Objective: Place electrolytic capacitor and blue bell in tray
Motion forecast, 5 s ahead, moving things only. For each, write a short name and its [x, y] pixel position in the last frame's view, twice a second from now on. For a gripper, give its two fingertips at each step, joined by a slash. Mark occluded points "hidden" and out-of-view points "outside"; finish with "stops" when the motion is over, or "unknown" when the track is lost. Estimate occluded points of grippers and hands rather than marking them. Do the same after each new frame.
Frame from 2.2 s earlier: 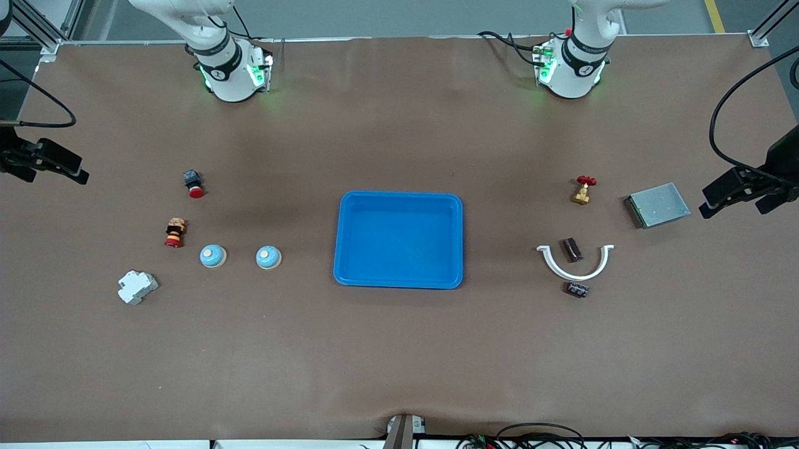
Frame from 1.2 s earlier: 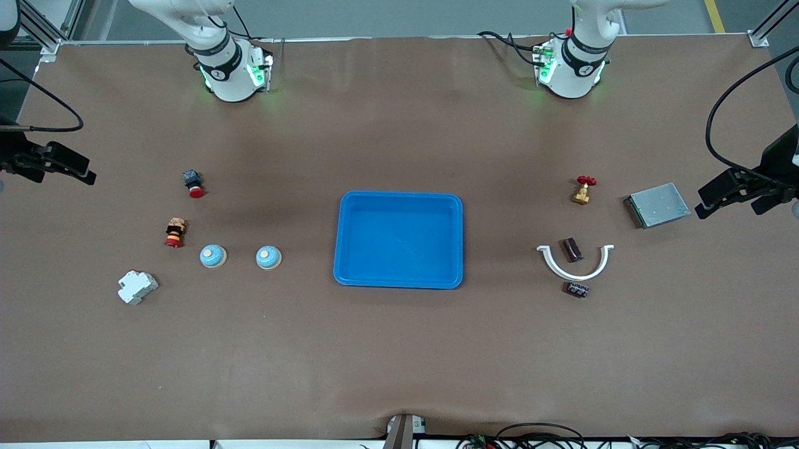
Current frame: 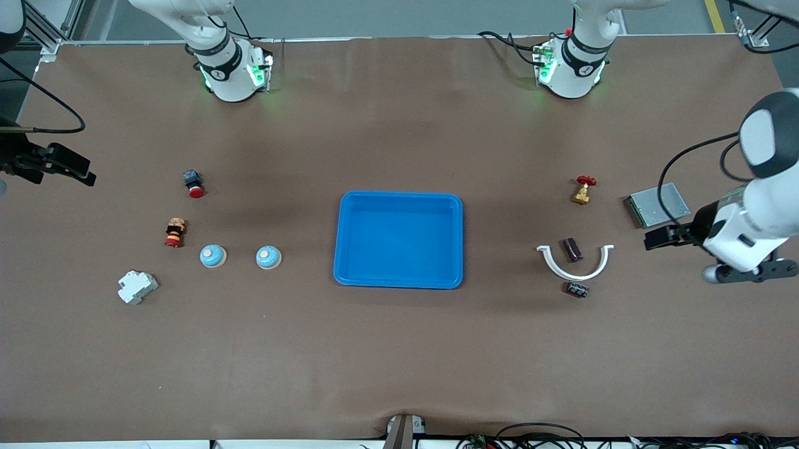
blue bell: [212, 256] [212, 256] [212, 256] [212, 256] [212, 256] [212, 256] [212, 256] [212, 256] [213, 258] [228, 250] [257, 240]
robot's left gripper: [649, 245]/[693, 240] [609, 263]/[646, 248] [589, 281]/[620, 260] [578, 285]/[606, 265] [571, 271]/[599, 252] [570, 262]/[598, 244] [568, 258]/[595, 240] [565, 261]/[592, 243] [567, 257]/[593, 239] [564, 254]/[590, 236] [560, 255]/[586, 238]
robot's right gripper: [44, 180]/[92, 182] [51, 183]/[98, 185] [110, 206]/[151, 207] [153, 218]/[189, 218] [181, 232]/[213, 235] [188, 249]/[220, 253] [193, 257]/[224, 260] [197, 256]/[227, 259] [203, 259]/[224, 261] [207, 253]/[229, 256] [250, 237]/[272, 243]

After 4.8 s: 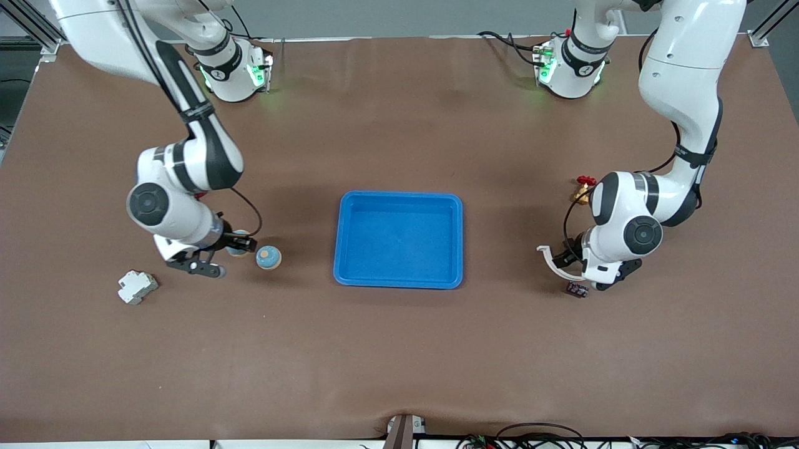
blue bell: [237, 244] [289, 232] [333, 223] [359, 227] [367, 225] [371, 224] stops
dark brown electrolytic capacitor: [572, 249] [572, 249] [572, 249] [572, 248] [577, 237] [536, 237] [493, 238] [452, 233] hidden hidden hidden
robot's left gripper: [561, 255]/[587, 238] [562, 255]/[584, 240] [567, 252]/[576, 246] [569, 248]/[578, 242] [571, 239]/[581, 232] [531, 241]/[540, 232] [490, 243]/[496, 233] [448, 237]/[453, 227] [439, 236]/[444, 226] [435, 229]/[440, 219] [437, 225]/[441, 215]
robot's right gripper: [226, 243]/[249, 248] [283, 228]/[304, 236] [326, 217]/[346, 228] [352, 222]/[370, 234] [359, 218]/[378, 229] [366, 215]/[383, 226] [363, 217]/[381, 228] [363, 222]/[381, 233] [360, 221]/[385, 237] [338, 224]/[367, 238] [294, 241]/[327, 250]

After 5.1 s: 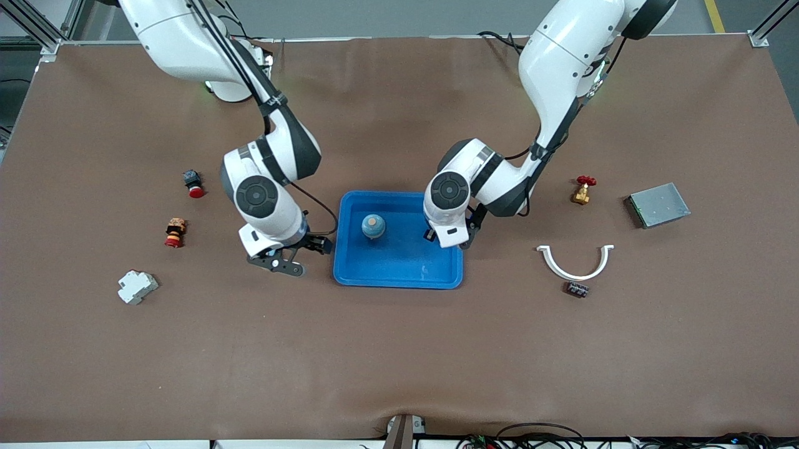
blue bell: hidden hidden [268, 257] [268, 257] [268, 257] [270, 257] [284, 256] [304, 254] [333, 253] [352, 252] [360, 253]
robot's left gripper: [437, 224]/[442, 215] [439, 225]/[444, 215] [436, 232]/[447, 211] [445, 231]/[465, 205] [506, 246]/[534, 221] [549, 253]/[584, 235] [587, 274]/[616, 252] [581, 293]/[602, 266] [568, 313]/[586, 286] stops
robot's right gripper: [288, 242]/[321, 250] [249, 250]/[282, 254] [242, 253]/[274, 255] [247, 255]/[278, 258] [250, 257]/[281, 259] [254, 257]/[282, 259] [266, 257]/[288, 261] [299, 253]/[320, 259] [326, 247]/[347, 255] [348, 245]/[367, 255] [360, 244]/[379, 255]

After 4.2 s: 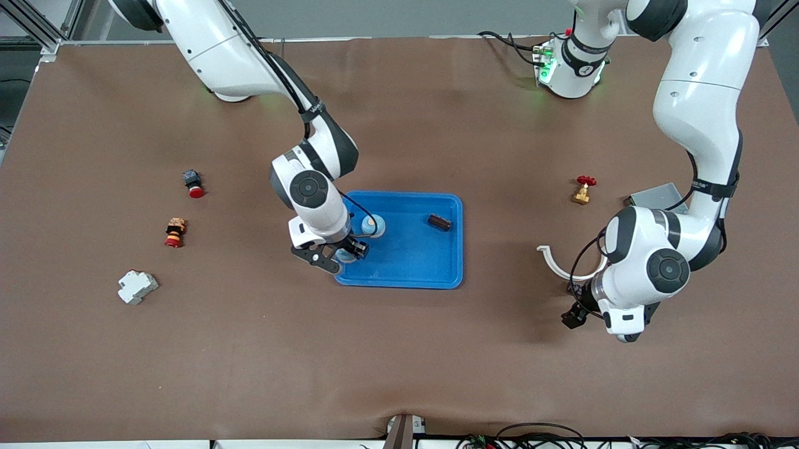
blue bell: [347, 252] [355, 252] [364, 253] [371, 254] stops
robot's right gripper: [338, 246]/[358, 256] [355, 244]/[375, 255] [361, 245]/[380, 256] [363, 246]/[382, 257] [362, 251]/[380, 263] [358, 255]/[377, 266] [356, 253]/[380, 266] [355, 246]/[383, 261] [345, 238]/[376, 254] [291, 247]/[327, 260] [229, 242]/[268, 251]

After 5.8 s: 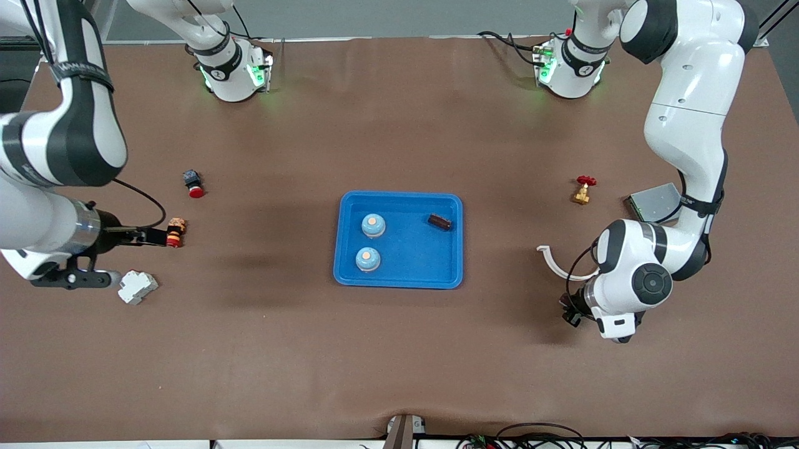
black electrolytic capacitor: [576, 301] [579, 301] [552, 291] [514, 279] [473, 266] [443, 257] hidden hidden hidden hidden hidden
robot's left gripper: [569, 307]/[575, 297] [575, 307]/[581, 296] [553, 297]/[558, 285] [492, 280]/[496, 268] [457, 270]/[461, 258] [437, 259]/[441, 247] [434, 253]/[439, 242] [439, 256]/[443, 246] [439, 257]/[444, 246] [436, 269]/[448, 240] [454, 275]/[468, 244]
robot's right gripper: [120, 240]/[163, 241] [73, 221]/[121, 221] [57, 212]/[107, 213] [55, 203]/[107, 202] [59, 197]/[110, 195] [51, 194]/[103, 194] [51, 189]/[101, 189] [47, 182]/[96, 182] [44, 177]/[93, 176] [35, 175]/[86, 175] [31, 172]/[83, 173]

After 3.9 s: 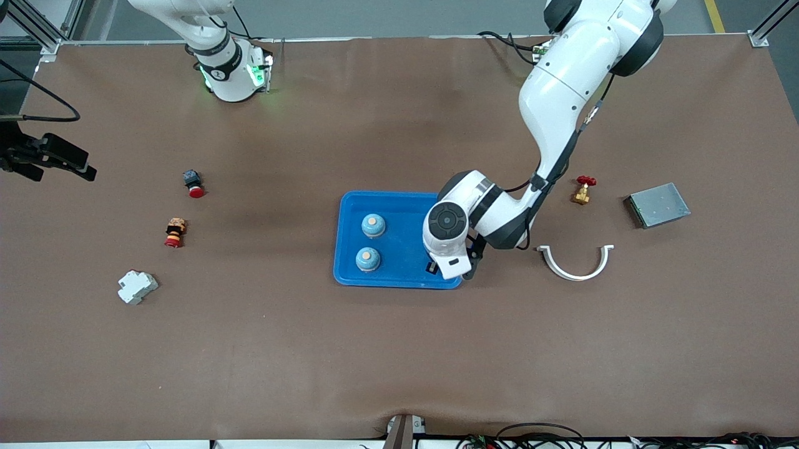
robot's left gripper: [439, 257]/[444, 246] [437, 265]/[447, 240] [445, 277]/[458, 245] [484, 271]/[503, 238] [562, 248]/[594, 219] [670, 215]/[715, 196] [688, 195]/[741, 188] [679, 194]/[732, 188] [668, 193]/[723, 189] [667, 193]/[721, 189] [663, 195]/[715, 190]
robot's right gripper: [44, 177]/[93, 176] [40, 176]/[90, 177] [31, 172]/[82, 173] [31, 172]/[83, 173] [32, 172]/[83, 173] [32, 172]/[83, 173] [32, 172]/[83, 173] [26, 171]/[79, 173] [33, 172]/[84, 173] [38, 172]/[88, 173] [40, 172]/[89, 173]

